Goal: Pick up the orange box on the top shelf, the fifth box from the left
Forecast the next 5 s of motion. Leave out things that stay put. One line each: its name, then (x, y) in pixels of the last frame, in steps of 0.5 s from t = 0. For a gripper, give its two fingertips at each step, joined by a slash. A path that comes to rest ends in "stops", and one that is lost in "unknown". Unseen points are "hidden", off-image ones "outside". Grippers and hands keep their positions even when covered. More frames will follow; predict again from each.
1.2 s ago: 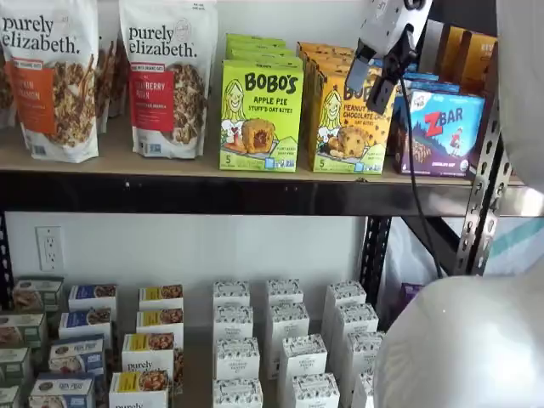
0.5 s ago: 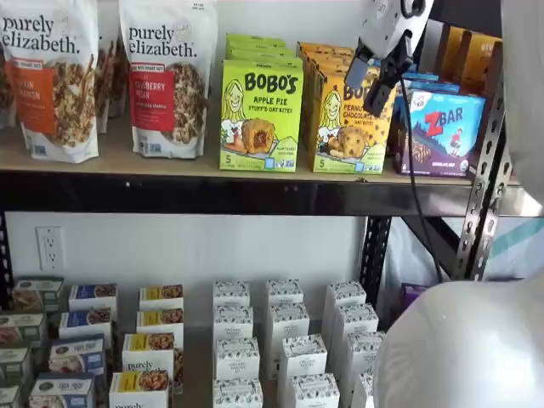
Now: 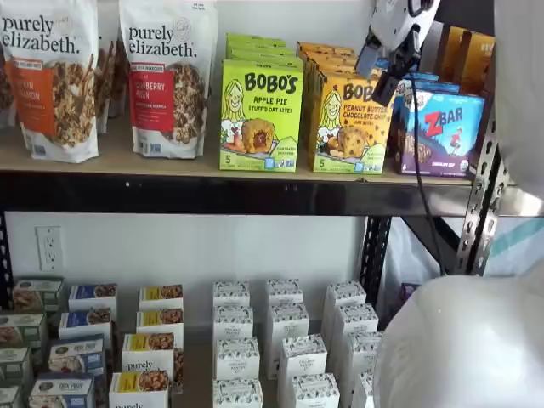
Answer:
gripper: (362, 76)/(380, 103) (365, 64)/(381, 97) (369, 61)/(387, 91) (367, 62)/(385, 90) (359, 61)/(375, 89) (354, 66)/(370, 95) (348, 70)/(365, 101) (343, 75)/(360, 107) (343, 80)/(358, 113) (342, 86)/(356, 119) (344, 92)/(354, 119)

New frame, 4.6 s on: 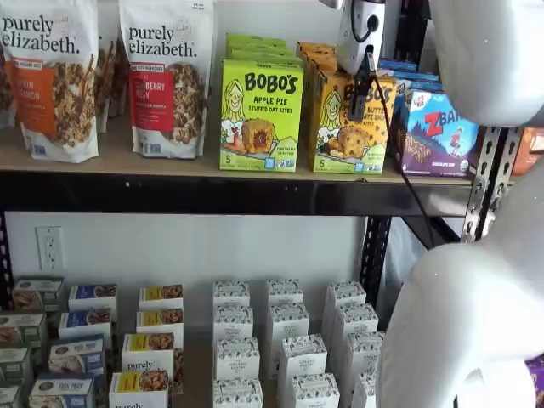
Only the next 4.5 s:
orange Bobo's oat bites box: (351, 122) (351, 122) (352, 122) (352, 122) (352, 123) (351, 120) (352, 115) (360, 109) (382, 119) (402, 135)
gripper: (342, 87)/(355, 120) (344, 94)/(354, 119) (346, 101)/(353, 119) (348, 105)/(352, 118) (348, 105)/(352, 118) (347, 102)/(351, 115) (347, 97)/(351, 109) (354, 91)/(358, 103) (376, 102)/(382, 115) (395, 117)/(402, 131)

